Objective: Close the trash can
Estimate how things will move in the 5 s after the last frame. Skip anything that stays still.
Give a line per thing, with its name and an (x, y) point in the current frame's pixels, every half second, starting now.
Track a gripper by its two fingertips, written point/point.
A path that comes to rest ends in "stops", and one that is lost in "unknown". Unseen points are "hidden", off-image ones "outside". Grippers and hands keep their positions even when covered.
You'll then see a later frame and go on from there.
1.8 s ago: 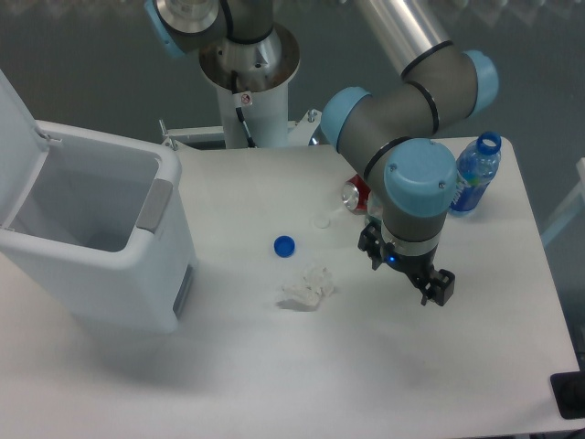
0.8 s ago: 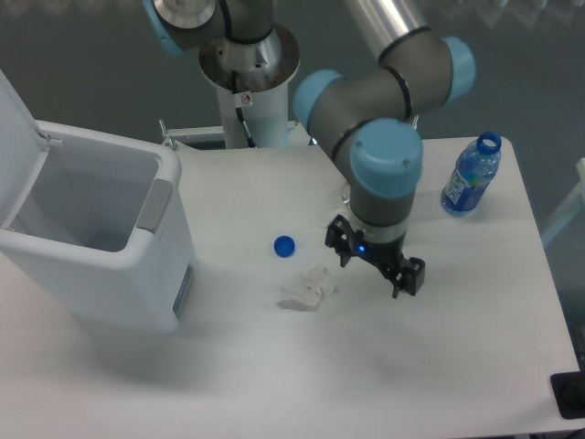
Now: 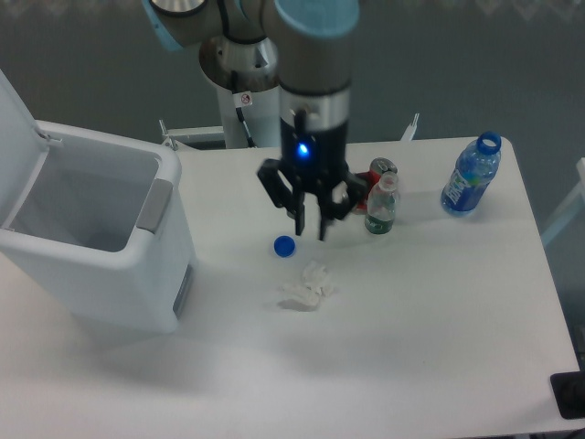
gripper: (315, 236)/(311, 235) (206, 199)/(206, 199) (52, 163)/(52, 163) outside outside outside outside outside outside outside outside

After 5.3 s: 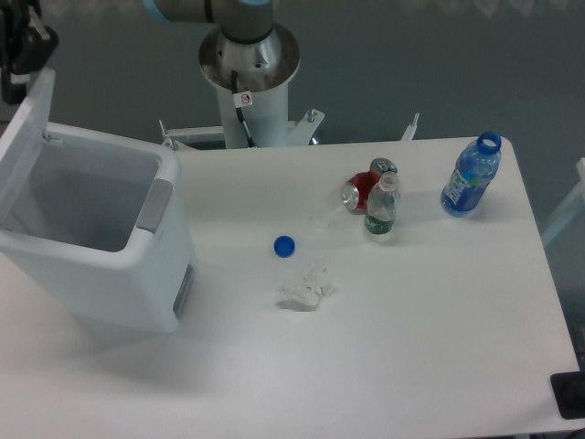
white trash can lid: (22, 152) (37, 159) (56, 170) (67, 179) (72, 185) (74, 189) stops
gripper: (15, 100)/(15, 100) (51, 121)/(51, 121) (91, 141)/(91, 141) (119, 165)/(119, 165) (123, 188)/(123, 188) (127, 197)/(127, 197) (129, 196)/(129, 196) (130, 195)/(130, 195) (132, 197)/(132, 197) (132, 198)/(132, 198) (245, 209)/(182, 191)

